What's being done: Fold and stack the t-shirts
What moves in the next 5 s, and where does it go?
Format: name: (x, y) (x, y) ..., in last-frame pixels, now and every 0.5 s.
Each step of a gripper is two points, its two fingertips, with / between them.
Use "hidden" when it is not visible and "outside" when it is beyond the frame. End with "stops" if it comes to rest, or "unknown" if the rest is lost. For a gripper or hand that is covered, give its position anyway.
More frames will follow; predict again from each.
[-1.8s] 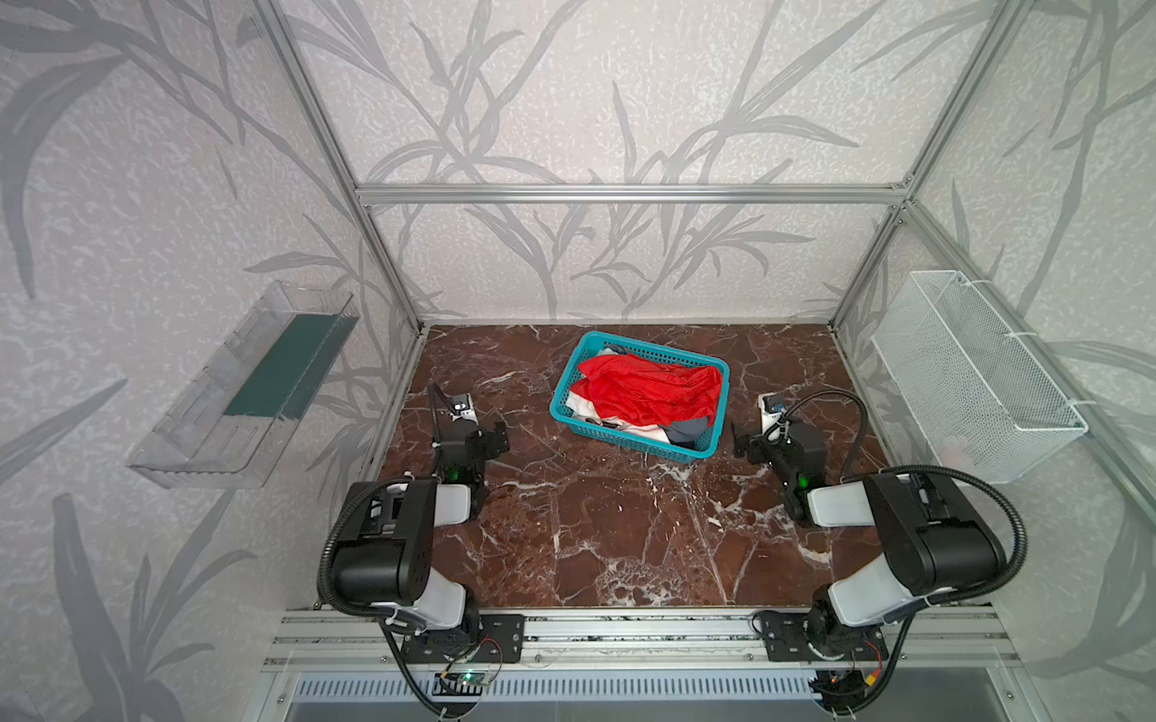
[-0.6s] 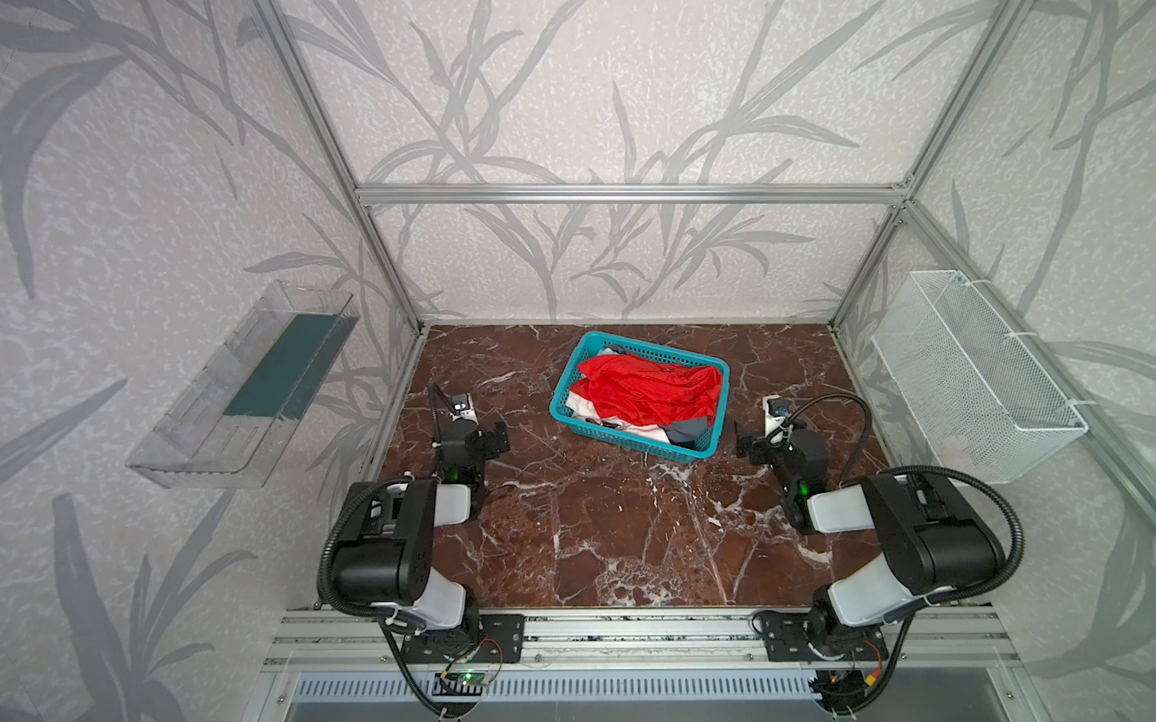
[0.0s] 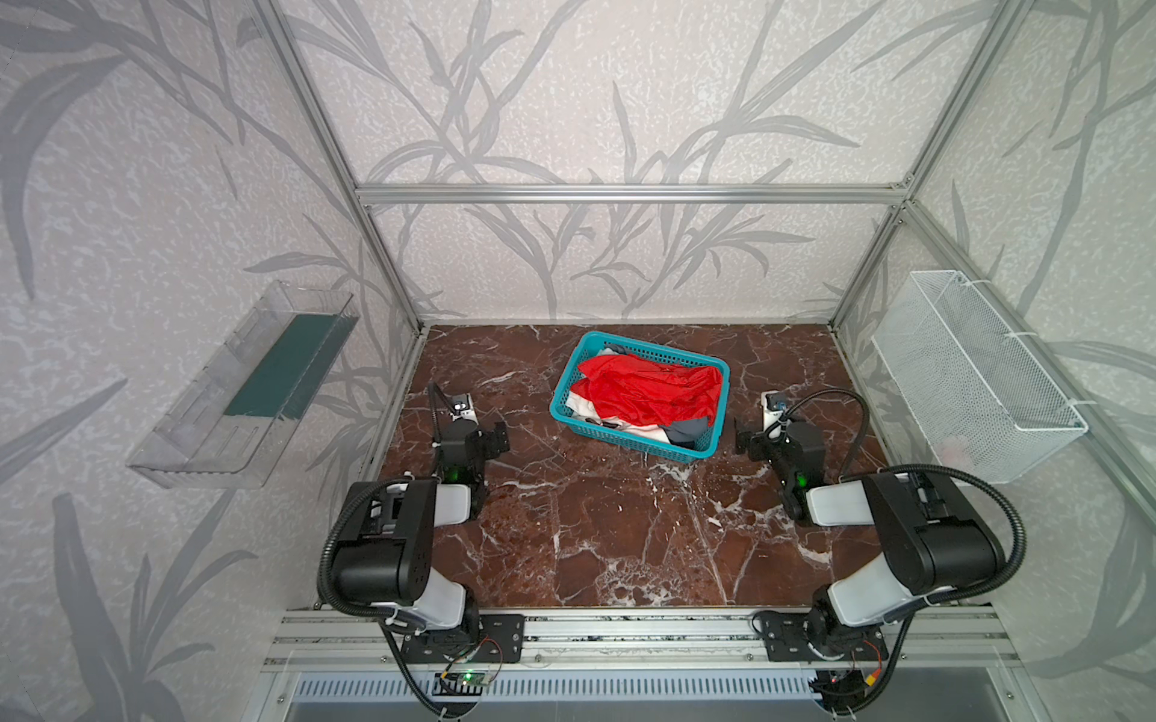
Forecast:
red t-shirt: (645, 388) (645, 388) (645, 388) (645, 388) (654, 386) (740, 381) (801, 380) (833, 382) (852, 384) (840, 386) (840, 386)
teal plastic basket: (641, 395) (641, 395) (641, 395) (641, 395) (650, 395) (734, 392) (794, 390) (824, 391) (844, 393) stops
robot's left gripper: (453, 428)/(495, 420) (449, 374)/(493, 360) (515, 421)/(551, 413) (524, 438)/(557, 427) (517, 445)/(551, 431) (526, 440)/(558, 425) (624, 378)/(655, 372) (633, 386)/(664, 381) (636, 391)/(666, 387) (659, 393)/(690, 392) (655, 403)/(686, 401)
robot's right gripper: (739, 419)/(780, 413) (746, 397)/(793, 392) (653, 433)/(679, 406) (621, 436)/(631, 418) (628, 443)/(632, 436) (679, 418)/(683, 415) (770, 409)/(774, 407) (791, 401)/(796, 400) (791, 349)/(811, 346) (822, 374)/(840, 373) (832, 387)/(833, 387)

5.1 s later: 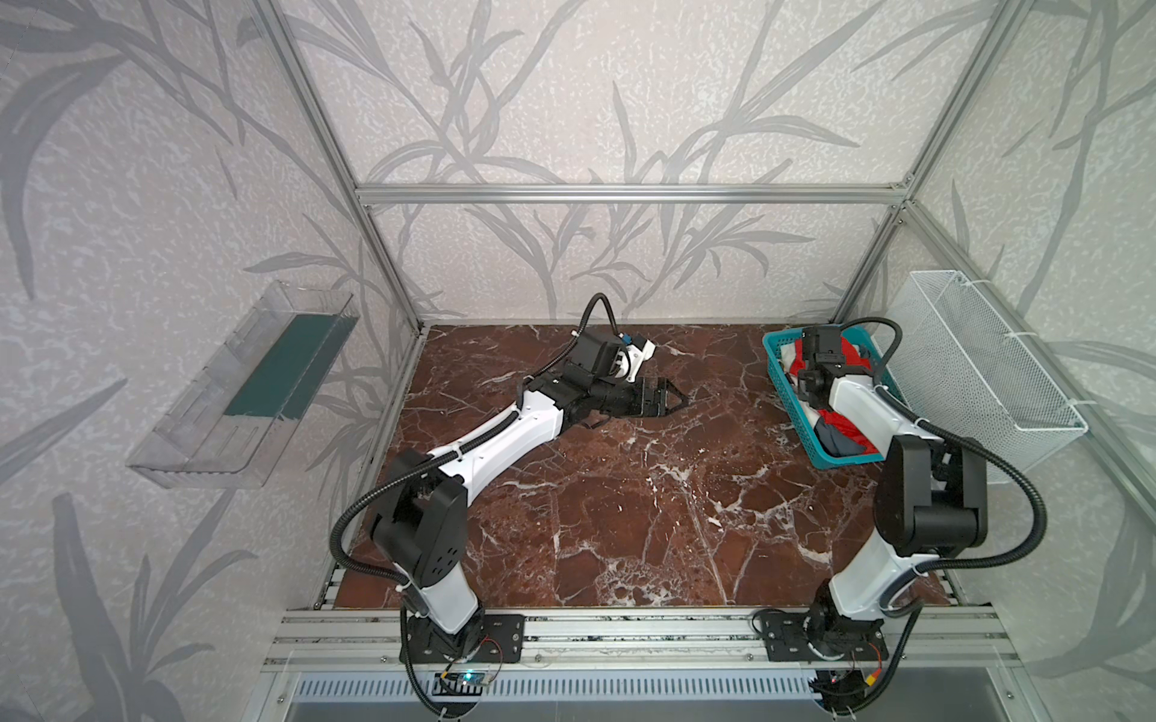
red t-shirt: (840, 386) (777, 325) (569, 420) (579, 497) (582, 495) (583, 495) (604, 483) (672, 404) (640, 428) (628, 438) (627, 437)
robot's left gripper: (655, 403)/(686, 401) (614, 377)/(649, 378) (511, 428)/(557, 423) (547, 487)/(584, 482) (628, 438)/(660, 447) (655, 428)/(656, 428) (666, 412)/(666, 412) (678, 329)/(678, 329) (532, 451)/(558, 445) (622, 446)/(640, 444) (636, 468)/(653, 464)
robot's right gripper: (832, 385)/(833, 385) (729, 285)/(729, 285) (632, 380)/(633, 380) (658, 444)/(694, 434) (720, 469)/(759, 474) (729, 471)/(767, 478) (729, 469)/(766, 476) (742, 464)/(780, 470) (723, 469)/(759, 472) (697, 458)/(731, 459) (706, 464)/(741, 466)

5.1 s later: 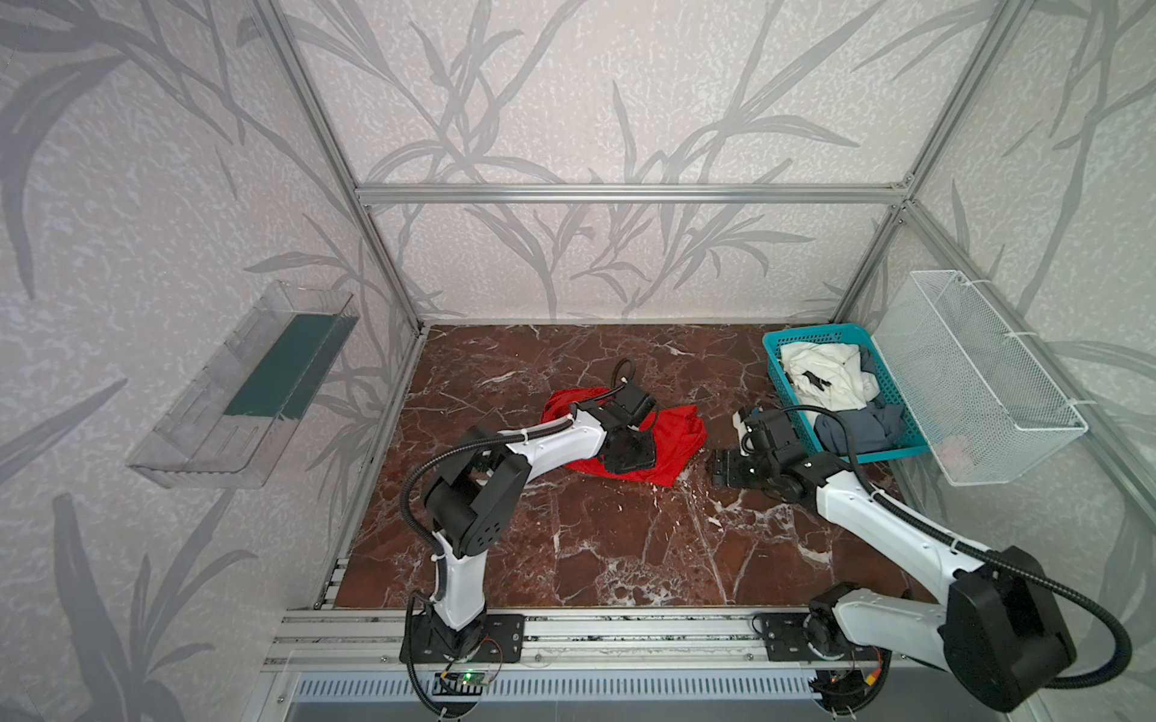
red t-shirt: (627, 437) (627, 437) (643, 379) (607, 427) (587, 449) (583, 451) (583, 451) (592, 445) (629, 424) (652, 431) (641, 363)
robot's left gripper: (640, 466)/(656, 463) (651, 465)/(651, 465) (697, 259)/(697, 259) (496, 346)/(496, 346) (497, 477)/(497, 477) (498, 475)/(498, 475) (498, 473)/(498, 473) (497, 472)/(497, 472) (444, 363)/(444, 363) (486, 389)/(486, 389) (451, 237)/(451, 237)
robot's right gripper: (708, 465)/(742, 467) (714, 463)/(748, 466) (723, 459)/(758, 462) (719, 459)/(753, 461) (662, 465)/(692, 460) (636, 472)/(651, 468) (629, 476)/(638, 474) (629, 471)/(629, 471) (759, 330)/(759, 330) (770, 355)/(770, 355) (806, 225)/(806, 225)

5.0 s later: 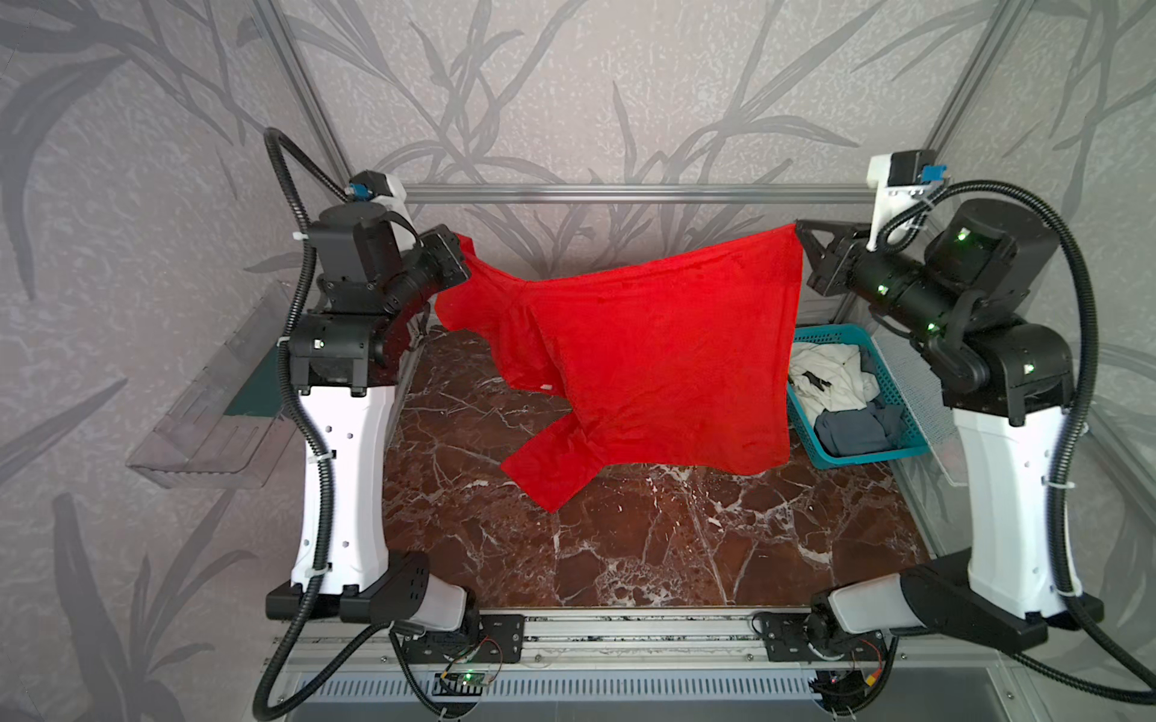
red t-shirt: (641, 363) (601, 305) (604, 343) (618, 426) (609, 482) (623, 451) (616, 448) stops
robot's left gripper: (451, 237)/(451, 237) (376, 149)/(376, 149) (302, 148)/(302, 148) (453, 215)/(453, 215) (525, 361)/(525, 361) (548, 314)/(550, 313) (544, 360)/(559, 360) (541, 446)/(555, 444) (546, 443)/(556, 440) (534, 435)/(534, 435) (457, 371)/(469, 367)
robot's right gripper: (806, 225)/(806, 225) (872, 188)/(872, 188) (947, 190)/(947, 190) (808, 261)/(808, 261) (739, 387)/(739, 387) (735, 323)/(736, 323) (707, 354)/(742, 352) (710, 469)/(745, 470) (712, 480)/(747, 482) (720, 476)/(754, 481) (722, 475)/(754, 482)

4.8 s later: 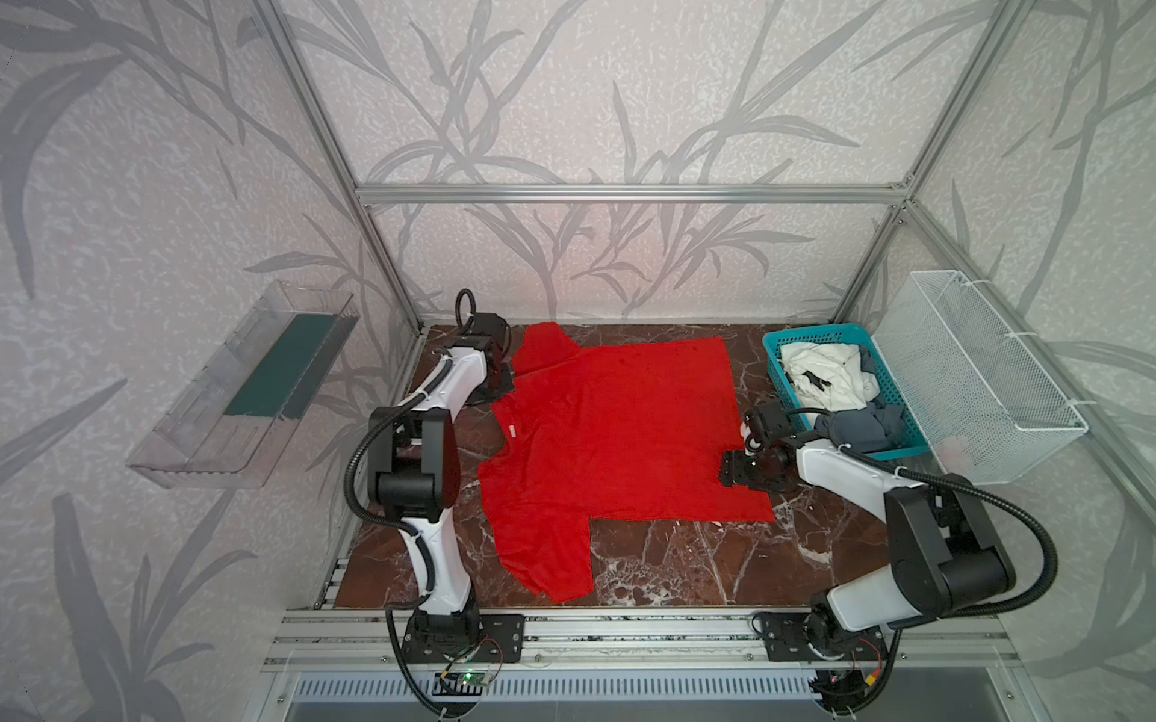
red t-shirt: (612, 444) (611, 447) (610, 450) (609, 453) (609, 453) (608, 458) (607, 478) stops
robot's left gripper: (488, 396)/(488, 396) (466, 401)/(482, 397) (504, 497)/(520, 491) (482, 515)/(498, 505) (510, 464)/(527, 457) (516, 470)/(531, 464) (514, 471)/(531, 465) (509, 349)/(522, 345) (517, 350)/(530, 344) (530, 351)/(530, 351) (561, 358)/(561, 358)
robot's right gripper: (721, 476)/(754, 482) (724, 481)/(757, 487) (724, 475)/(758, 479) (718, 478)/(753, 481) (694, 467)/(727, 467) (698, 482)/(729, 484) (717, 498)/(751, 499) (687, 391)/(717, 389) (697, 374)/(725, 374) (699, 377)/(728, 377) (704, 387)/(733, 388)

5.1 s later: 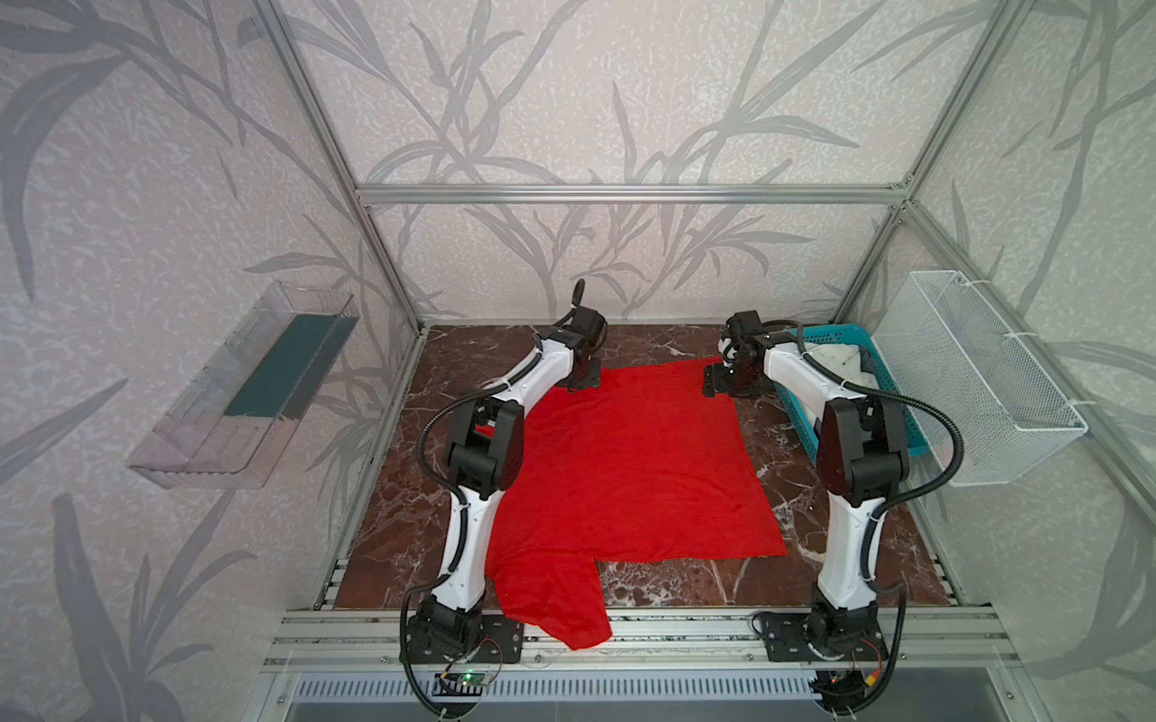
robot's left gripper: (577, 379)/(577, 379) (569, 389)/(584, 389) (570, 392)/(582, 390) (579, 393)/(586, 391) (578, 395)/(585, 393) (580, 396)/(580, 396) (571, 371)/(571, 371) (555, 350)/(555, 350) (557, 341)/(557, 341) (543, 324)/(543, 324) (521, 303)/(521, 303)
robot's right gripper: (704, 390)/(733, 392) (703, 390)/(731, 392) (702, 396)/(731, 398) (702, 396)/(731, 398) (702, 396)/(731, 398) (707, 388)/(735, 391) (708, 367)/(731, 370) (709, 358)/(727, 361) (711, 352)/(721, 355) (715, 356)/(715, 356) (720, 341)/(721, 341)

